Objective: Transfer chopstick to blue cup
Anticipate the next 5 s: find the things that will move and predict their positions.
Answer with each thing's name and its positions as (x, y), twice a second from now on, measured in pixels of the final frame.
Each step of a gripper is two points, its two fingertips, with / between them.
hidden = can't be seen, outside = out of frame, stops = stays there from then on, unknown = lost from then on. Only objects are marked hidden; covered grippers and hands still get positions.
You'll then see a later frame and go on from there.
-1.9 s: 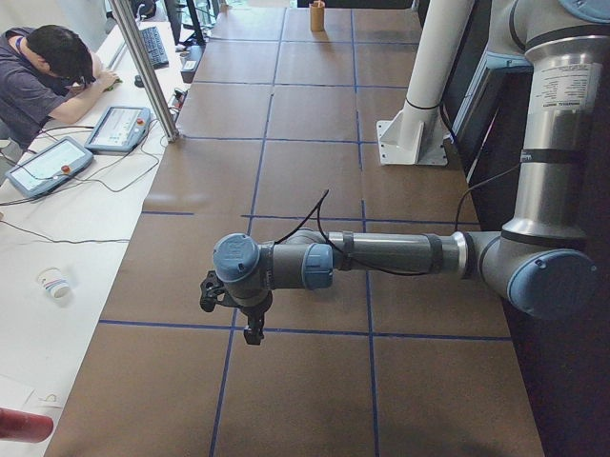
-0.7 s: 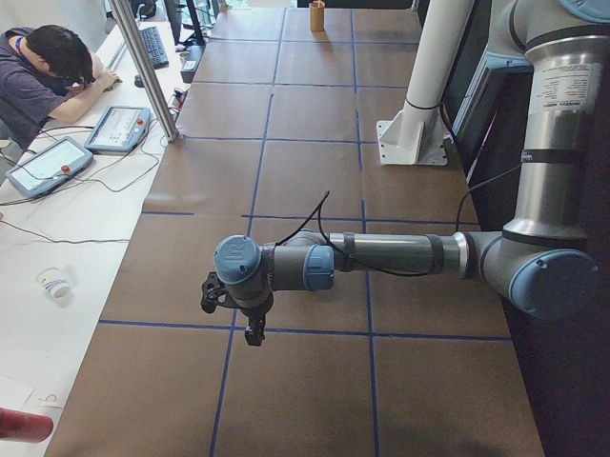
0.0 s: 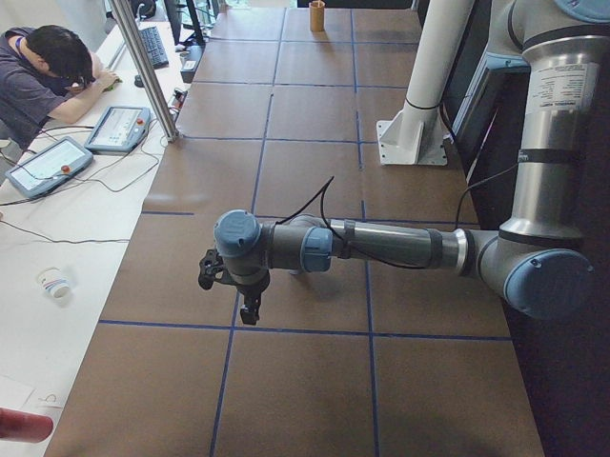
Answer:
blue cup: (295, 259) (295, 259) (295, 259) (295, 259) (299, 247) (302, 222) (303, 167) (303, 132) (302, 122) (301, 124) (301, 127)
robot's left gripper: (258, 309)/(264, 276) (280, 285)/(283, 256) (295, 280)/(297, 253) (301, 280)/(303, 255) (303, 269)/(303, 266) (303, 231)/(303, 230) (305, 163)/(305, 162) (307, 130)/(307, 130) (305, 130)/(305, 129) (305, 131)/(305, 131) (306, 136)/(303, 125)

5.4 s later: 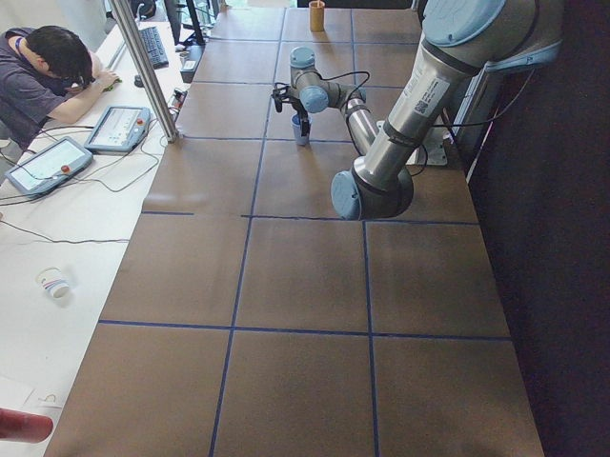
robot's left gripper: (305, 136)/(301, 119) (307, 139)/(308, 122) (290, 164)/(300, 149) (288, 170)/(298, 154) (288, 171)/(298, 156) (289, 170)/(298, 155) (289, 168)/(299, 153) stops

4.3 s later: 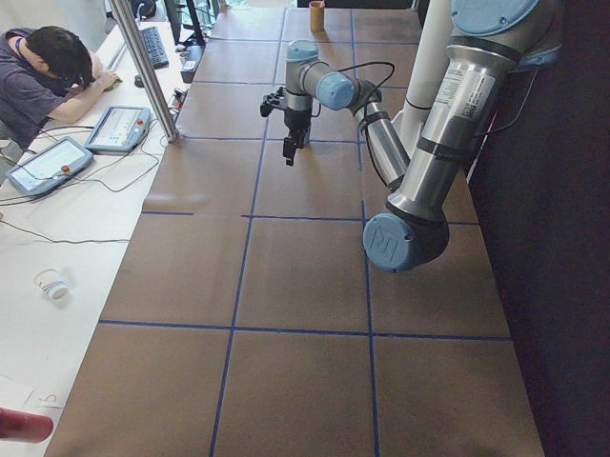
pink chopstick: (317, 10) (317, 10) (317, 10) (317, 9) (316, 7) hidden hidden hidden (274, 15) (285, 45) (296, 75)
robot's left gripper: (291, 166)/(300, 150) (291, 165)/(300, 149) (293, 163)/(302, 147) (294, 163)/(303, 146) (297, 160)/(306, 143) (298, 160)/(306, 143) (300, 161)/(308, 144) (296, 171)/(305, 154) (277, 186)/(289, 169) (257, 211)/(271, 192) (231, 246)/(248, 222)
robot's right gripper: outside outside outside outside outside outside outside outside (281, 1)/(282, 0) (303, 39)/(303, 38) (319, 72)/(319, 71)

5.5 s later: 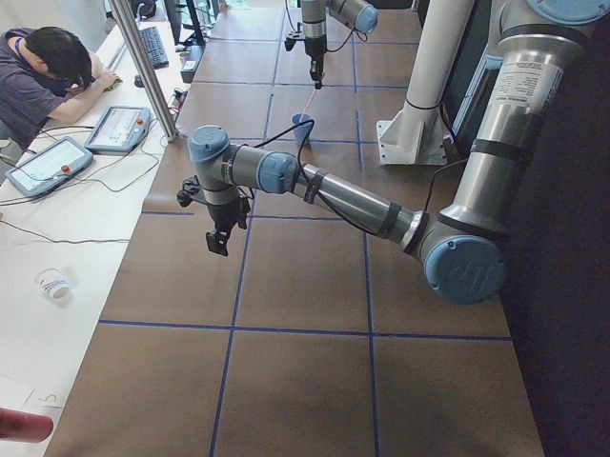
robot's left gripper: (226, 255)/(244, 231) (226, 256)/(243, 231) (225, 259)/(242, 234) (225, 295)/(241, 265) (237, 326)/(249, 292) (251, 342)/(261, 307) stops
robot's right gripper: (318, 91)/(318, 90) (316, 99)/(318, 94) (305, 90)/(309, 79) (291, 59)/(293, 50) (288, 32)/(288, 23) (287, 10)/(286, 2) (291, 11)/(291, 3) (297, 7)/(295, 1) outside outside outside

